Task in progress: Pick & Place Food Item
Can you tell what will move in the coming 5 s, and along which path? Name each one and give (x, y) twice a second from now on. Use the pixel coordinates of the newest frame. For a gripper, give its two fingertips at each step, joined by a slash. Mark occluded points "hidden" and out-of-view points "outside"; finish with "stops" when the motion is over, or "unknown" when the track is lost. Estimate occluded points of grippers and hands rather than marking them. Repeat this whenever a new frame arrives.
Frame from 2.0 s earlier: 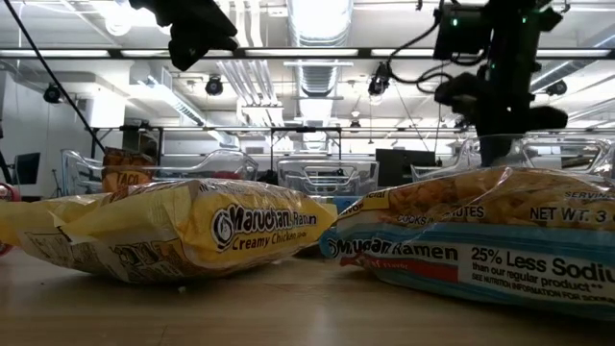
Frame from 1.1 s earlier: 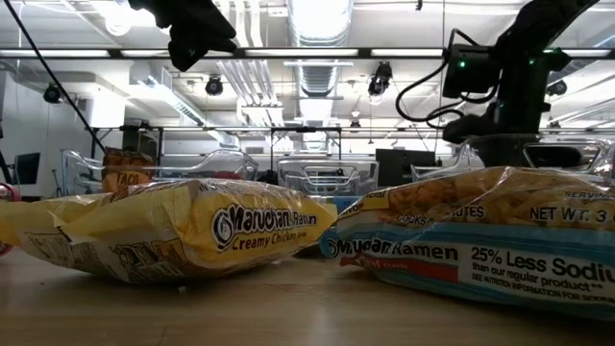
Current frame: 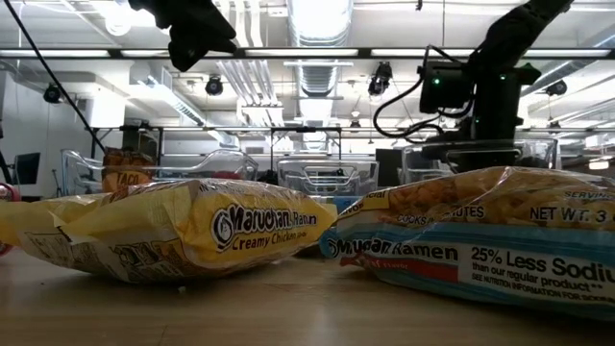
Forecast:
clear plastic bin: (480, 189) (480, 189) (500, 188) stops
robot's left gripper: (234, 50)/(234, 37) (231, 55)/(230, 42) (230, 56)/(229, 43) (229, 57)/(228, 44) (229, 57)/(229, 44) (230, 56)/(231, 42) (232, 59)/(233, 45) (230, 54)/(232, 39) (239, 29)/(240, 13) stops
robot's right gripper: (477, 221)/(479, 222) (477, 221)/(480, 221) (467, 219)/(489, 222) (469, 164)/(492, 174) (531, 98)/(558, 106) outside outside outside outside outside outside

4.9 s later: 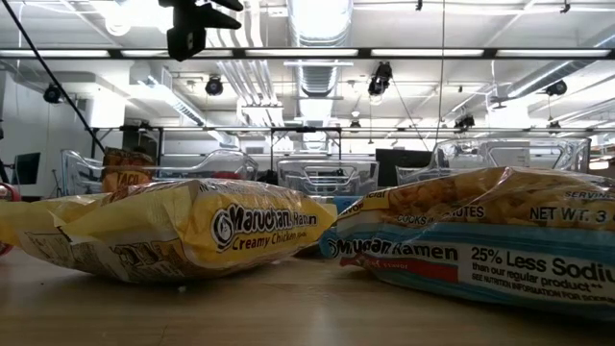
robot's left gripper: (239, 27)/(241, 10) (239, 27)/(241, 10) (239, 26)/(241, 9) outside outside outside outside outside outside outside outside

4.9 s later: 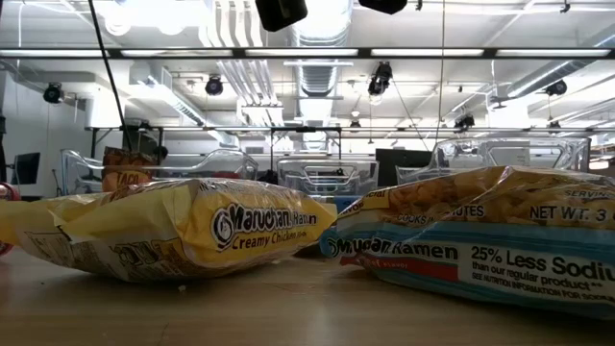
orange spice jar: hidden hidden hidden hidden (176, 141) (178, 168) (179, 182) (176, 188) stops
robot's left gripper: outside outside outside (204, 73)/(208, 54) (178, 128)/(186, 121) (180, 155)/(191, 150) (178, 164)/(190, 161) (172, 175)/(184, 173) (172, 175)/(185, 173) (166, 173)/(188, 167) (180, 142)/(202, 133)

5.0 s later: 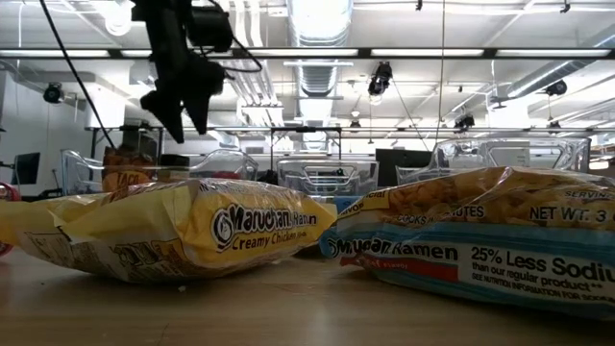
green-labelled spice jar: hidden hidden hidden hidden hidden hidden hidden (306, 68) (298, 29) (290, 17) (284, 6)
robot's left gripper: (180, 142)/(202, 133) (205, 75)/(221, 38) (202, 61)/(216, 13) (198, 62)/(210, 14) (188, 72)/(201, 26) (214, 51)/outside (213, 57)/(220, 5) (220, 48)/outside (250, 30)/outside (268, 28)/outside (277, 24)/outside
robot's right gripper: outside outside/(387, 25) (371, 66)/(358, 81) (364, 154)/(348, 156) (358, 212)/(345, 205) (372, 240)/(362, 235) (362, 214)/(357, 214) (315, 79)/(322, 97) (295, 32)/(306, 55) (283, 14)/(294, 40) (276, 3)/(287, 30)

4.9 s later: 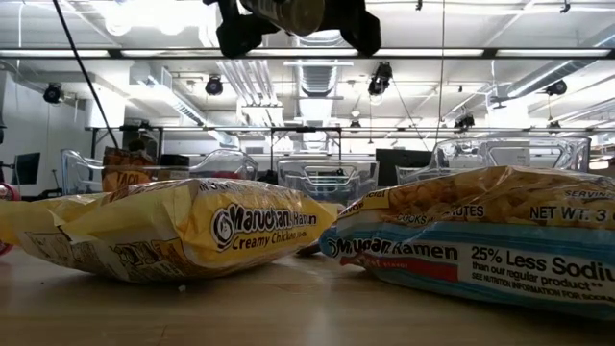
green-labelled spice jar: (283, 7) (288, 4) (289, 2) (288, 2) (273, 14) (248, 39) (203, 98) (179, 135) (173, 159) (171, 178) (177, 182)
robot's left gripper: (276, 28)/outside (273, 7)/outside outside outside (268, 3)/outside (242, 53)/(241, 20) (196, 101)/(200, 84) (178, 122)/(183, 111) (172, 150)/(175, 142) (173, 167)/(173, 163) (179, 169)/(179, 166)
robot's right gripper: (276, 3)/(287, 30) outside/(285, 22) outside/(282, 13) outside/(281, 11) outside/(284, 23) outside/(290, 33) outside/(309, 53) outside/(357, 48) (385, 33)/(413, 78) (393, 52)/(422, 100) (390, 41)/(417, 90)

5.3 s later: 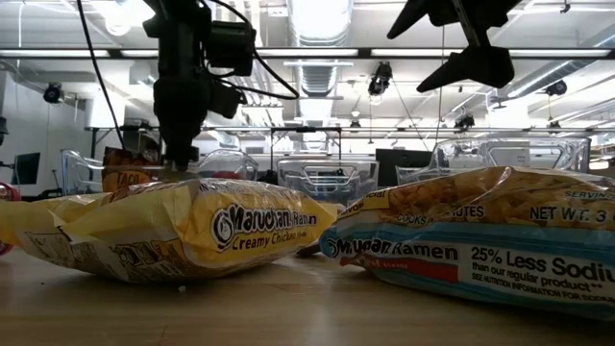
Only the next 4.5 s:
robot's left gripper: (181, 173)/(182, 170) (184, 173)/(186, 169) (185, 167)/(190, 160) (203, 129)/(210, 120) (243, 64)/(251, 26) (253, 12)/outside outside outside outside outside
robot's right gripper: (390, 41)/(417, 90) (390, 41)/(417, 90) (393, 35)/(420, 87) (401, 28)/(429, 85) (417, 33)/(454, 97) (427, 97)/(463, 148) (425, 170)/(468, 204) (413, 206)/(459, 243) (417, 213)/(445, 239) (432, 226)/(434, 229)

